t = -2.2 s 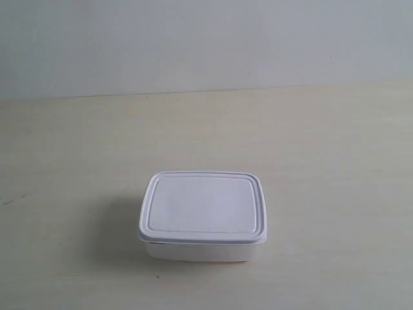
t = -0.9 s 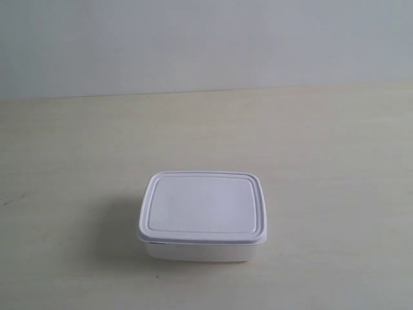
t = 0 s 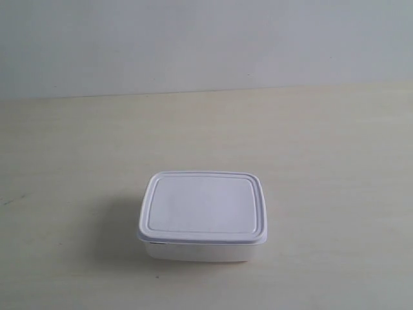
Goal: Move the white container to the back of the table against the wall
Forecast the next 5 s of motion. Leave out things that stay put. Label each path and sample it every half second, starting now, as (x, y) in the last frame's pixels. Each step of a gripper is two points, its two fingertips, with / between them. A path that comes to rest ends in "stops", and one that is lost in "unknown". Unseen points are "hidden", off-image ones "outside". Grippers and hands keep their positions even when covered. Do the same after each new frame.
white lidded container: (203, 216) (203, 216) (203, 216) (203, 216) (203, 216) (203, 216) (203, 216) (205, 212) (206, 205) (204, 196) (202, 186)
robot's left gripper: outside outside outside (48, 192)/(48, 192) (95, 259)/(95, 259) (121, 269)/(122, 269) (143, 267)/(144, 267) (160, 251)/(160, 251) (167, 236)/(168, 236) (172, 226)/(172, 226) (174, 211)/(174, 211)
robot's right gripper: outside outside (390, 156)/(392, 156) (301, 231)/(303, 231) (271, 234)/(272, 234) (240, 252)/(242, 252) (242, 265)/(243, 264) (240, 268)/(241, 268) (243, 260)/(244, 259) (252, 242)/(253, 242) (246, 224)/(247, 223)

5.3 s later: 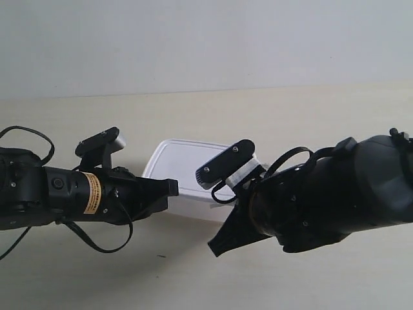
white lidded container: (201, 180) (202, 177) (203, 173) (206, 168) (209, 159) (211, 152) (216, 145) (219, 140) (219, 136) (217, 130) (215, 124)
robot's left gripper: (168, 205)/(168, 205) (163, 201)/(163, 201) (167, 201)/(167, 201) (170, 190)/(171, 190) (171, 175)/(171, 175) (178, 176)/(179, 176) (173, 167)/(174, 167) (174, 165)/(175, 165) (201, 163)/(201, 163) (201, 153)/(202, 153) (198, 149)/(198, 149)
robot's right gripper: (247, 213)/(248, 212) (240, 228)/(241, 227) (223, 207)/(224, 206) (225, 199)/(226, 199) (250, 188)/(250, 188) (236, 185)/(237, 185) (241, 173)/(242, 173) (244, 166)/(245, 166) (242, 156)/(243, 156) (241, 155)/(242, 155) (238, 152)/(239, 151)

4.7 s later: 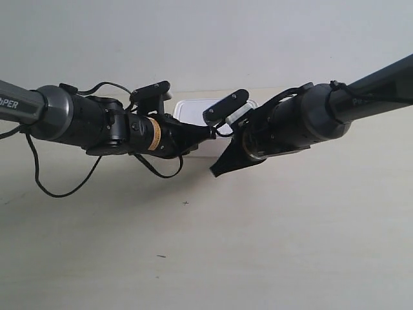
white lidded container: (216, 127) (215, 121) (215, 115) (216, 110) (219, 108) (222, 107) (220, 105) (216, 103) (215, 100) (214, 97) (213, 95)
robot's left gripper: (198, 147)/(199, 147) (198, 145)/(199, 145) (193, 140)/(193, 139) (193, 139)/(193, 139) (190, 141)/(190, 141) (202, 133)/(203, 133) (195, 126)/(195, 126) (190, 119)/(191, 120) (192, 115)/(192, 115) (189, 112)/(190, 112) (191, 111)/(191, 112)
robot's right gripper: (239, 153)/(240, 153) (235, 146)/(236, 146) (237, 138)/(238, 137) (229, 137)/(230, 136) (231, 132)/(231, 132) (232, 130)/(233, 129) (229, 128)/(229, 127) (226, 121)/(227, 121) (224, 115)/(224, 114) stops

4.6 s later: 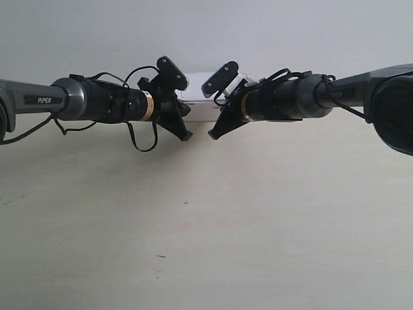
robot's left gripper: (189, 112)/(190, 112) (191, 110)/(191, 111) (191, 111)/(191, 112) (190, 111)/(190, 111) (184, 109)/(184, 109) (193, 113)/(193, 113) (193, 112)/(193, 113) (185, 110)/(185, 110) (171, 110)/(171, 110) (147, 105)/(147, 105) (115, 114)/(115, 114)
robot's right gripper: (222, 112)/(223, 111) (221, 112)/(221, 111) (219, 112)/(220, 111) (218, 111)/(218, 110) (218, 111)/(218, 110) (211, 110)/(212, 109) (211, 111)/(211, 110) (211, 112)/(211, 112) (219, 112)/(220, 111) (236, 110)/(236, 110) (266, 114)/(267, 114)

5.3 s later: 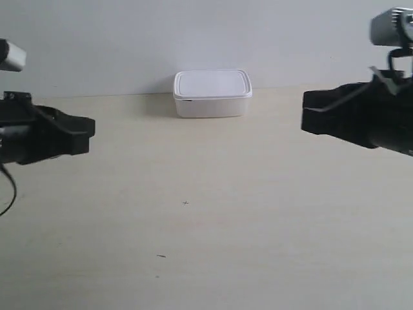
robot's left gripper: (95, 124)/(95, 124) (50, 154)/(50, 154) outside outside outside outside outside outside stops
robot's right gripper: (303, 98)/(304, 98) outside outside outside outside outside outside outside stops

